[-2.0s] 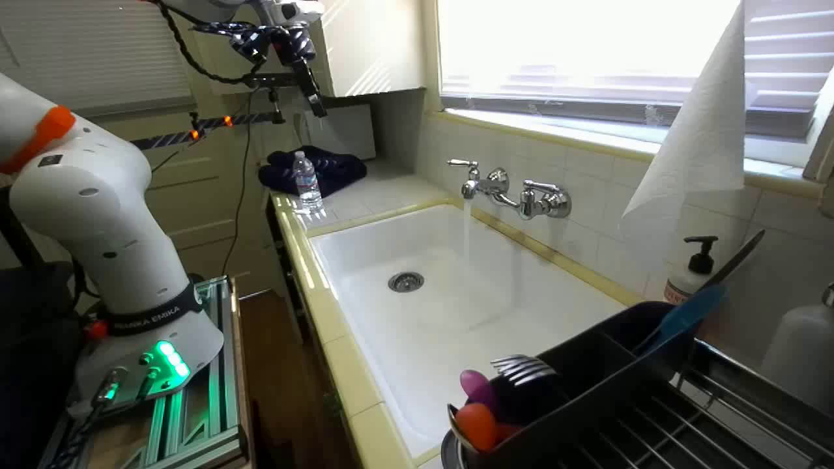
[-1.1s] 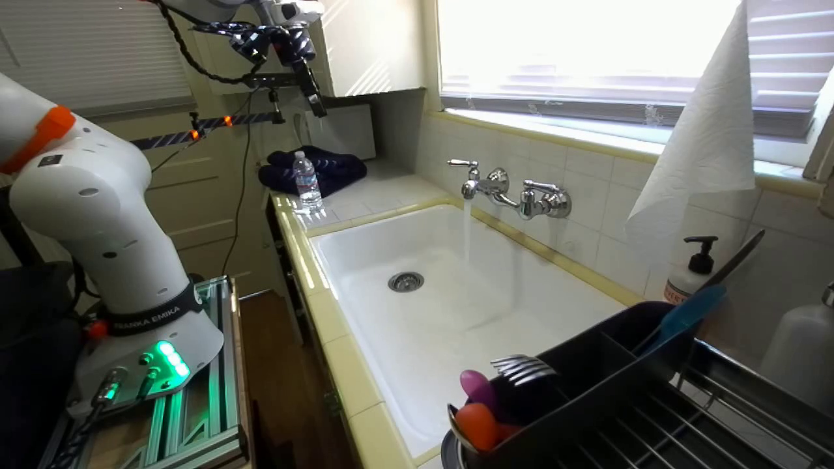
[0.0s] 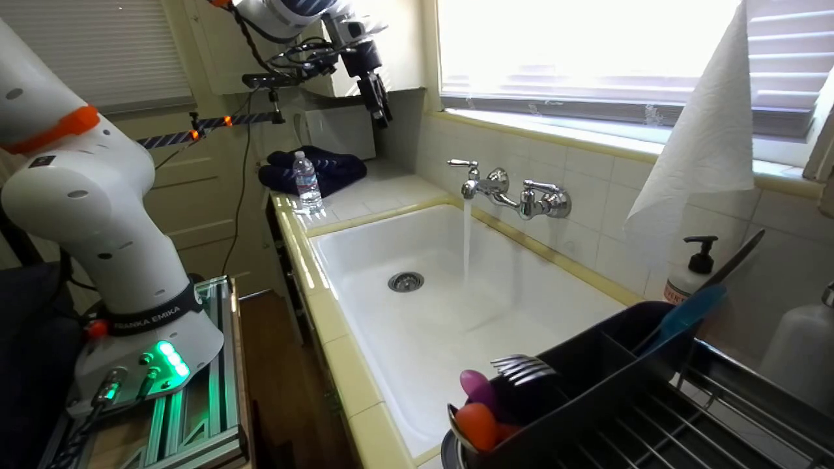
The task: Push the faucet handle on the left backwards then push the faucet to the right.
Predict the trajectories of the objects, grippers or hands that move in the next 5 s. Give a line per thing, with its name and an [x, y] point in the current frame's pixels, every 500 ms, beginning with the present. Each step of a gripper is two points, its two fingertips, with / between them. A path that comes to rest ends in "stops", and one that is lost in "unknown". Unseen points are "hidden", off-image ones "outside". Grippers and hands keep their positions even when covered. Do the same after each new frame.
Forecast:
gripper: [385, 128]/[389, 122] [397, 133]/[401, 126] [407, 137]/[412, 127] [434, 147]/[436, 138] [451, 152]/[449, 143] [458, 159]/[453, 149] [463, 165]/[454, 156] stops

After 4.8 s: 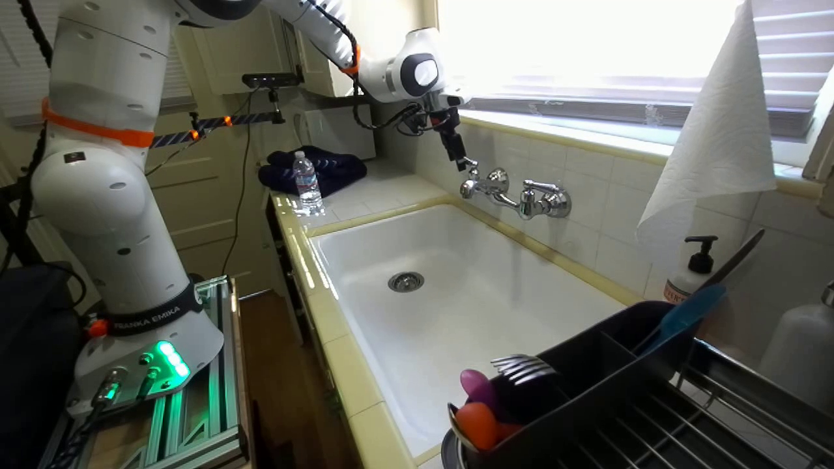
gripper: [463, 170]/[454, 161] [463, 169]/[455, 160] [463, 169]/[456, 159] [461, 164]/[453, 156] [448, 140]/[440, 134] [448, 128]/[442, 123] [466, 133]/[460, 127] [464, 133]/[457, 127] [468, 134]/[463, 128] [474, 147]/[466, 135] [477, 170]/[462, 157]

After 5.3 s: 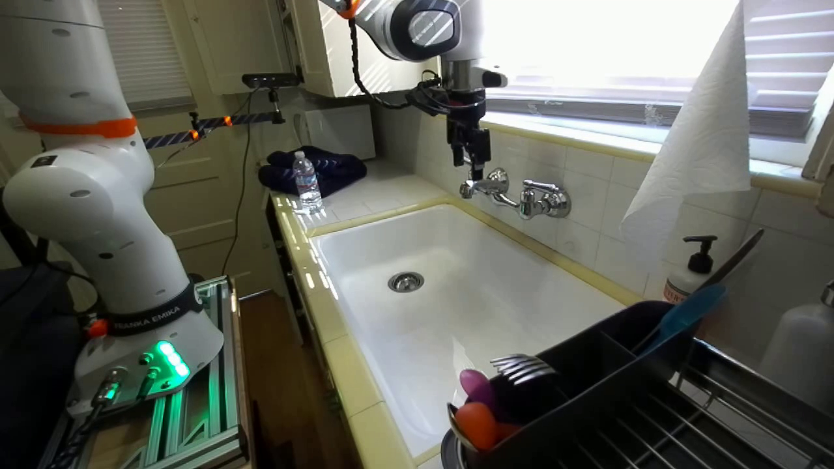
gripper: [477, 180]/[459, 168] [479, 195]/[460, 182] [485, 196]/[463, 183] [482, 187]/[459, 175] [477, 187]/[455, 173] [479, 188]/[459, 173] [477, 188]/[459, 173] [470, 188]/[452, 174] stops

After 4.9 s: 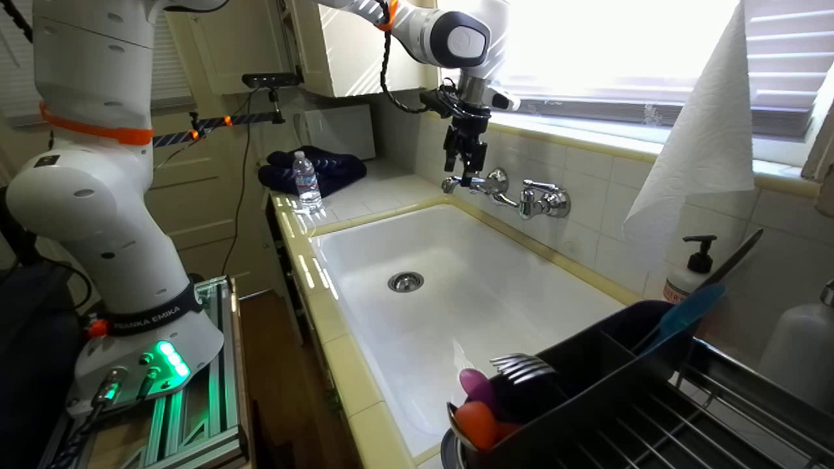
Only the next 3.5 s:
gripper: [464, 187]/[449, 173] [463, 187]/[449, 173] [463, 186]/[449, 173] [463, 186]/[449, 173] [460, 177]/[446, 166] [464, 158]/[448, 152] [467, 137]/[451, 134] [465, 129]/[450, 126]

